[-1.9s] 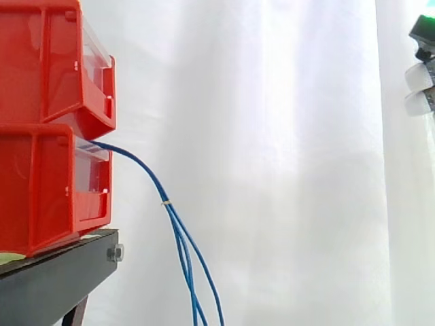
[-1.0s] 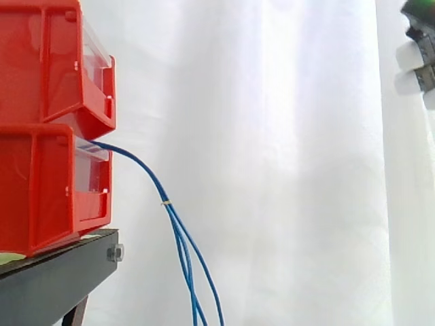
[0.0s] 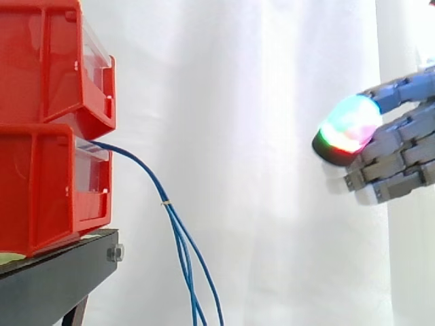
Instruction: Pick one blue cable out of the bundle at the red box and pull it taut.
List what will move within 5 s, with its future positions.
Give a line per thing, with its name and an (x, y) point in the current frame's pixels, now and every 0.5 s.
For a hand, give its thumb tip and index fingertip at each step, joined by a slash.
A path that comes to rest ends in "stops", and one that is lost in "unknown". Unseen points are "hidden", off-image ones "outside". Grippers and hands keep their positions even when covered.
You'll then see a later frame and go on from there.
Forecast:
five-fingered robot hand: (418, 14)/(324, 128) (378, 76)/(283, 163) (336, 141)/(249, 217) (309, 171)/(228, 247) (279, 183)/(188, 271) (251, 196)/(153, 281) (211, 215)/(121, 292) (199, 207)/(121, 275) (187, 179)/(124, 228) (184, 182)/(133, 223) (180, 192)/(130, 217)

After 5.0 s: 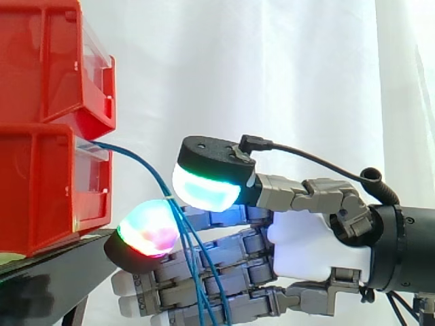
blue cable: (179, 212) (186, 208) (192, 206) (203, 203) (225, 197) (244, 187) (253, 185) (251, 182) (252, 179) (258, 175) (265, 170)
blue cable: (177, 215) (182, 212) (188, 209) (199, 201) (218, 191) (234, 179) (241, 176) (242, 175) (245, 172) (249, 167) (254, 162)
blue cable: (176, 217) (181, 213) (187, 209) (197, 201) (217, 192) (233, 180) (242, 178) (242, 177) (244, 174) (247, 168) (252, 162)
five-fingered robot hand: (180, 192)/(130, 217) (184, 179)/(135, 209) (184, 179)/(144, 200) (186, 184)/(158, 186) (216, 188)/(196, 190) (235, 178)/(218, 181) (260, 197)/(228, 178) (248, 172)/(230, 178) (247, 175)/(235, 176) (246, 166)/(237, 169) (244, 154)/(239, 161)

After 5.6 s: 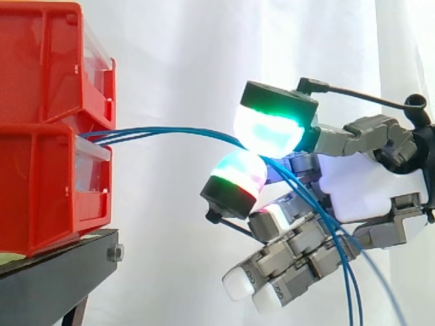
blue cable: (273, 164) (266, 163) (266, 166) (273, 162) (260, 161) (257, 160) (260, 160) (263, 160) (272, 165) (283, 171) (286, 167)
blue cable: (259, 156) (259, 159) (259, 163) (269, 162) (257, 159) (255, 160) (258, 159) (260, 159) (255, 172) (249, 189) (171, 196)
blue cable: (257, 154) (253, 155) (253, 159) (268, 161) (255, 157) (253, 158) (256, 159) (258, 159) (242, 173) (221, 192) (139, 212)
five-fingered robot hand: (241, 139)/(241, 151) (246, 135)/(235, 151) (238, 141)/(235, 153) (246, 142)/(246, 151) (257, 155)/(240, 150) (239, 137)/(236, 151) (239, 137)/(237, 150) (239, 138)/(237, 150) (247, 145)/(238, 152) (257, 154)/(239, 156) (250, 146)/(239, 154)

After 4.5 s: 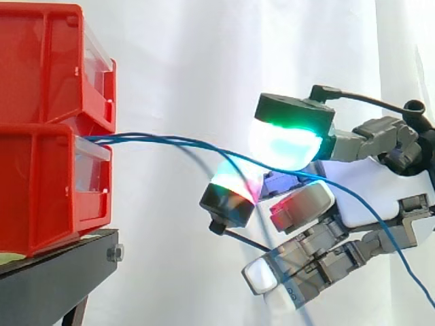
blue cable: (283, 171) (286, 167) (283, 170) (278, 170) (263, 165) (269, 158) (287, 140) (287, 154) stops
blue cable: (249, 189) (171, 196) (147, 197) (147, 197) (146, 197) (135, 202) (110, 216) (116, 213) stops
blue cable: (221, 192) (139, 212) (118, 218) (111, 219) (110, 219) (107, 218) (103, 218) stops
five-fingered robot hand: (257, 154)/(239, 156) (250, 146)/(239, 154) (246, 151)/(237, 157) (243, 152)/(237, 157) (243, 151)/(237, 153) (253, 147)/(247, 149) (279, 136)/(273, 137) (285, 151)/(276, 153) (286, 153)/(276, 154) stops

